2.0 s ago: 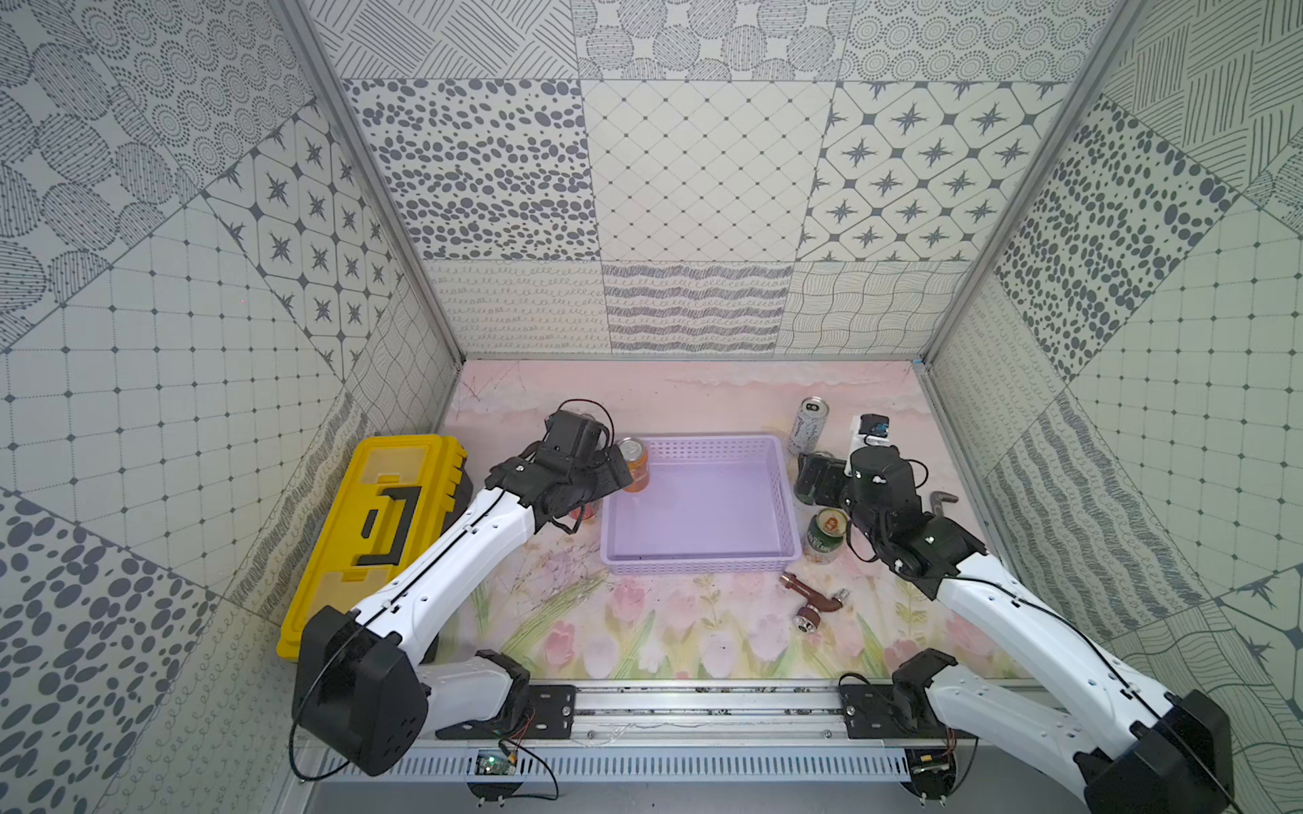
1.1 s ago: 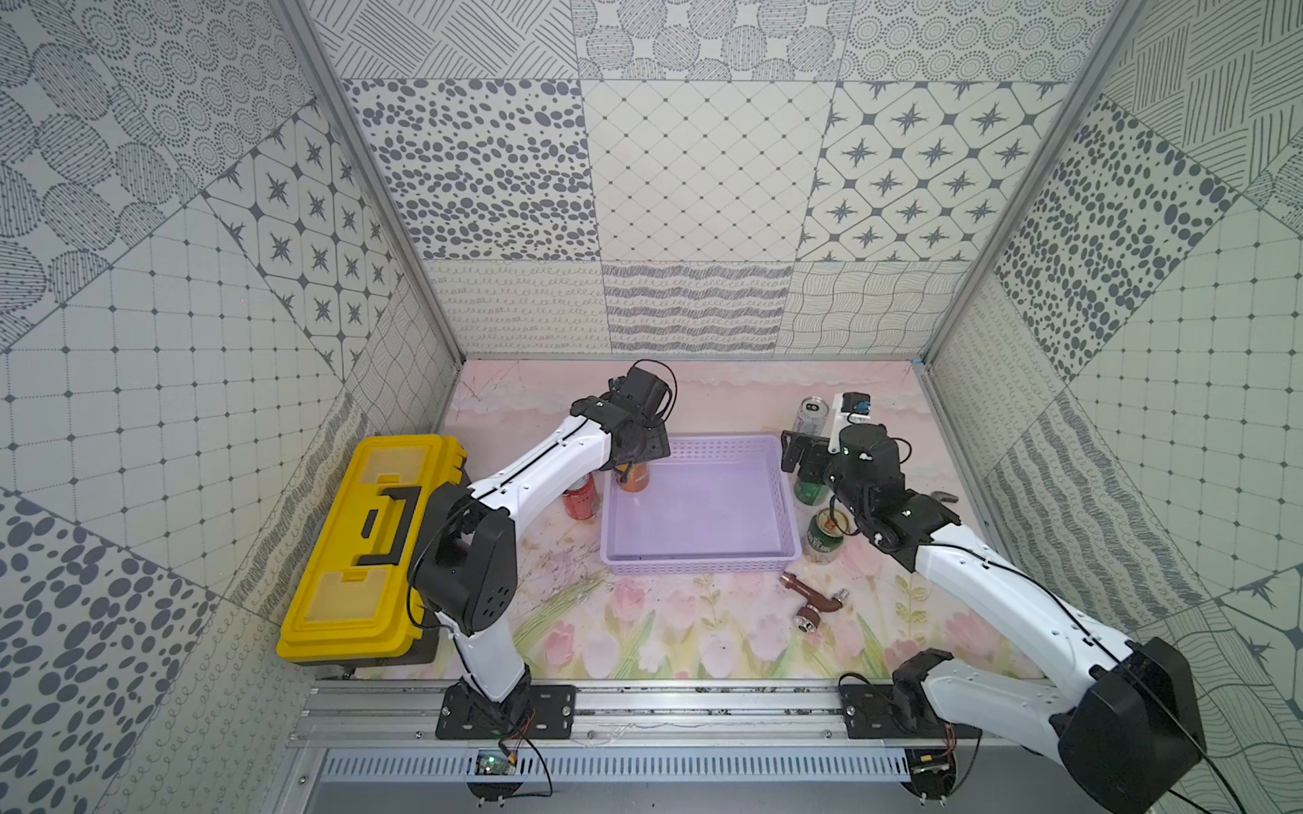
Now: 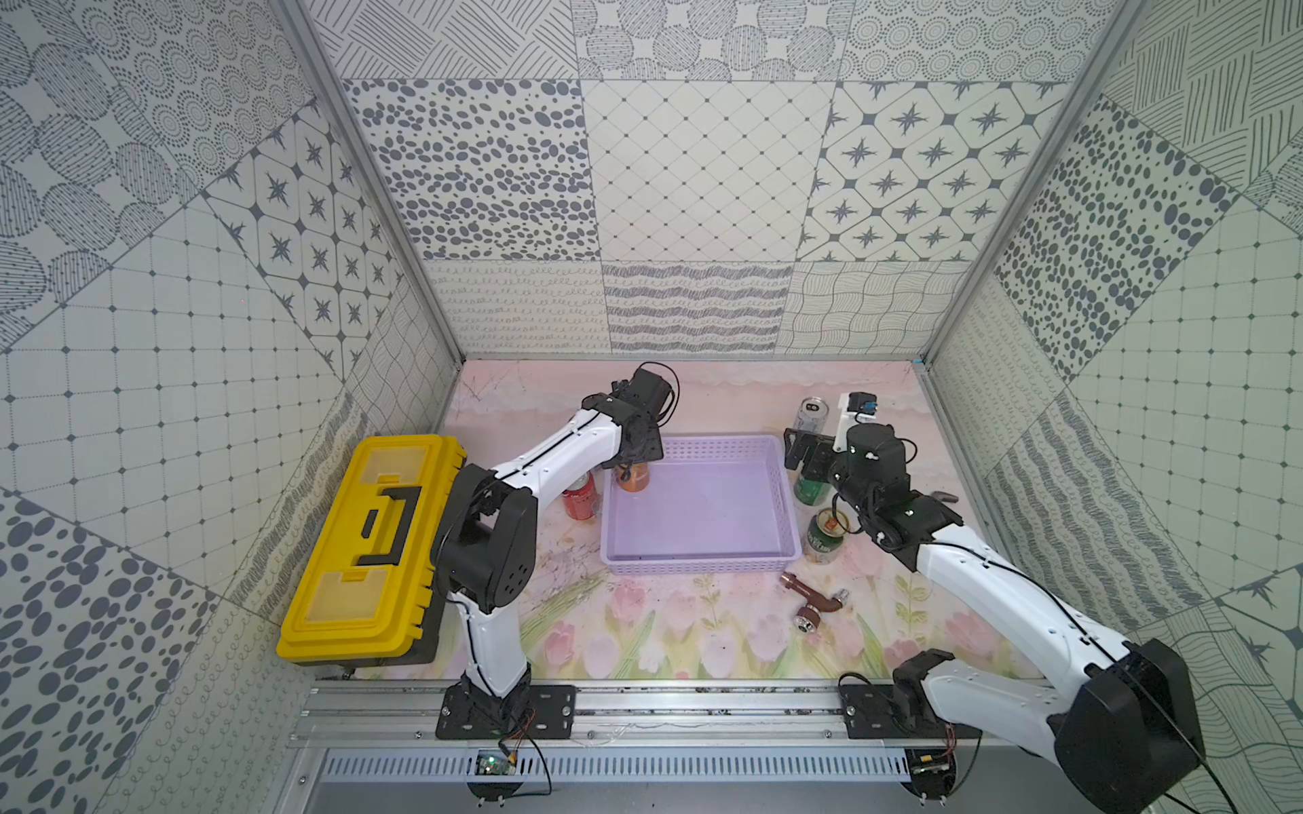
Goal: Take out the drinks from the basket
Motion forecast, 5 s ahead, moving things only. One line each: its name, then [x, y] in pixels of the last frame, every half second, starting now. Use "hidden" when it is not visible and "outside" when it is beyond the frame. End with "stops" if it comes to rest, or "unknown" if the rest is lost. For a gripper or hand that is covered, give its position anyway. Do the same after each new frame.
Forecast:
orange soda can: [633, 464] [637, 458] [613, 472] [560, 535] [568, 551] stops
left gripper: [617, 456] [621, 450] [594, 464] [542, 527] [551, 542] [550, 542] [544, 534] [542, 516] [540, 481] [524, 447] [502, 444]

